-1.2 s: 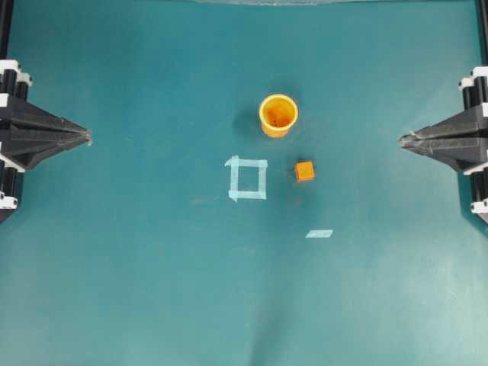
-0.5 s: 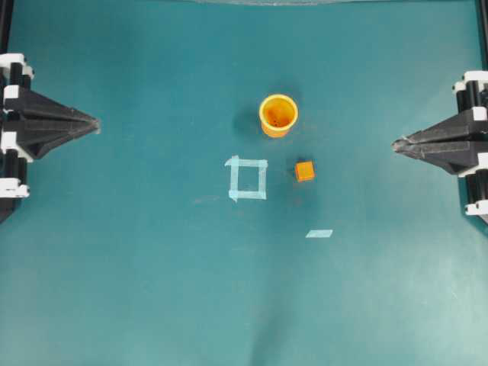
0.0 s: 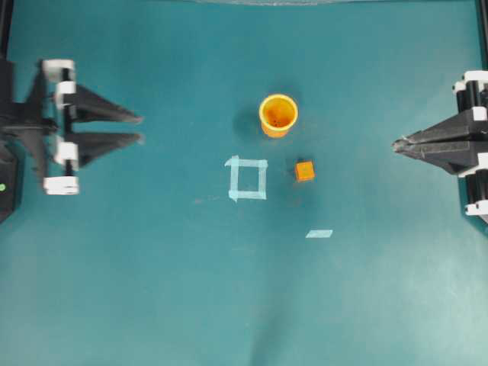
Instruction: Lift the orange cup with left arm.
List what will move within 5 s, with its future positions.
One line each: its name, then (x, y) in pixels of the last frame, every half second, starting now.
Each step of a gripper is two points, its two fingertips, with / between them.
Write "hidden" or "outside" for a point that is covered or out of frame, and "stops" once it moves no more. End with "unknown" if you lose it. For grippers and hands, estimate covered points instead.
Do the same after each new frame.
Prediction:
orange cup: (278, 115) (278, 115) (278, 115) (278, 115) (280, 116) (283, 117) (284, 116) (287, 108) (291, 99) (292, 90) (294, 77)
robot's left gripper: (137, 114)/(138, 139) (211, 99)/(216, 154) (236, 98)/(246, 146) (258, 103)/(267, 148) (268, 105)/(277, 149) (285, 101)/(295, 145) (285, 104)/(293, 138) (285, 98)/(293, 134) (292, 85)/(301, 124) (294, 78)/(302, 118) (294, 62)/(303, 104)

